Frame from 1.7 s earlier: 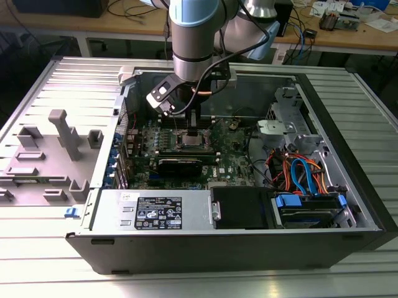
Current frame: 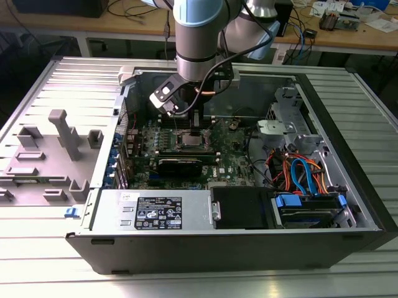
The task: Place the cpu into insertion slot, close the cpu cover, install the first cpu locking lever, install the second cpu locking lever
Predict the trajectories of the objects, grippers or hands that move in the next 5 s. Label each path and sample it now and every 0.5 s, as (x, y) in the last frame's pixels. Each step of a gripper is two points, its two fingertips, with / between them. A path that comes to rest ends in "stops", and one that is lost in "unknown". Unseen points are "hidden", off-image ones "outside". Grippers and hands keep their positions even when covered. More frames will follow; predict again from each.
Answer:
gripper: (195, 134)/(195, 134) (196, 134)/(196, 134) (196, 134)/(196, 134) (196, 134)/(196, 134) (197, 133)/(197, 133) (197, 131)/(197, 130) (197, 127)/(197, 127) stops

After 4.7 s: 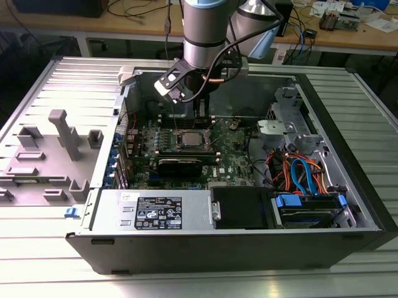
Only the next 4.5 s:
gripper: (199, 126)/(199, 126) (199, 126)/(199, 126) (199, 126)/(199, 126) (202, 126)/(202, 125) (203, 123)/(203, 123) (203, 122)/(203, 122) (206, 122)/(206, 122) (209, 122)/(209, 122) (211, 122)/(211, 121) (213, 121)/(213, 121)

